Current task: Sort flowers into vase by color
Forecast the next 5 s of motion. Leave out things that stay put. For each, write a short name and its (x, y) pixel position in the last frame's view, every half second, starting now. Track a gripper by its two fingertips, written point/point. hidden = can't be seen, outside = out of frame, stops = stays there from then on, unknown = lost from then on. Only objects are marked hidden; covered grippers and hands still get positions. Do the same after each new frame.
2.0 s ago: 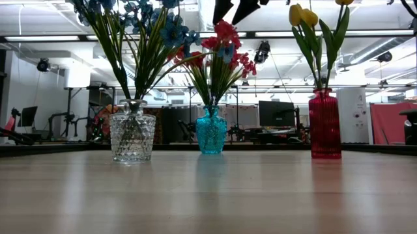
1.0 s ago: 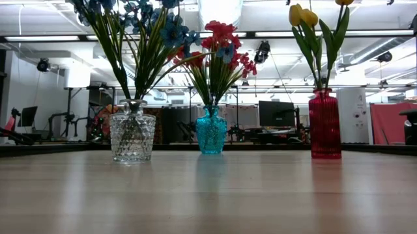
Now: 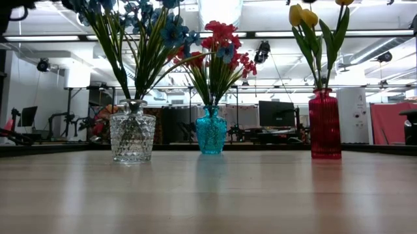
red ribbed glass vase: (324, 124) (326, 124) (329, 124) (329, 124) (321, 124) (312, 123) (303, 122) (298, 123) (296, 123) stops
yellow tulips: (321, 56) (323, 56) (327, 55) (329, 55) (325, 57) (331, 55) (329, 54) (319, 54) (315, 55) (315, 54) (310, 53)
robot's left gripper: outside outside outside (90, 49)/(80, 41) (89, 76)/(80, 71) stops
robot's right gripper: outside outside/(294, 1) outside/(316, 4) outside/(318, 8) (355, 6)/(320, 23) outside/(331, 15) outside/(323, 8) (341, 2)/(305, 25) (335, 4)/(300, 26) outside/(299, 21) outside/(297, 11)

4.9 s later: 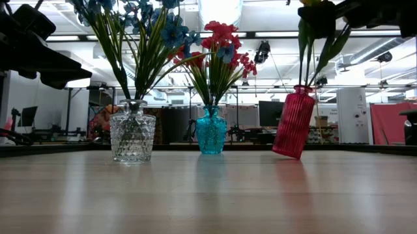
yellow tulips: (313, 53) (298, 53) (293, 55) (291, 56) (291, 56) stops
robot's right gripper: outside/(298, 12) outside/(285, 15) outside/(280, 5) outside outside outside outside outside outside outside outside/(336, 23)

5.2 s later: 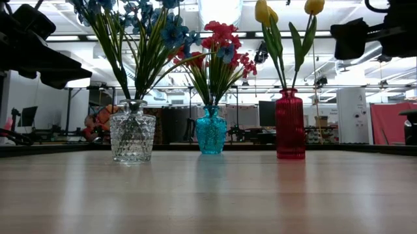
robot's right gripper: (387, 9)/(331, 29) (362, 21)/(320, 36) (363, 27)/(321, 52) (350, 61)/(322, 79) (346, 52)/(324, 67) (344, 49)/(324, 70) (343, 53)/(323, 74) stops

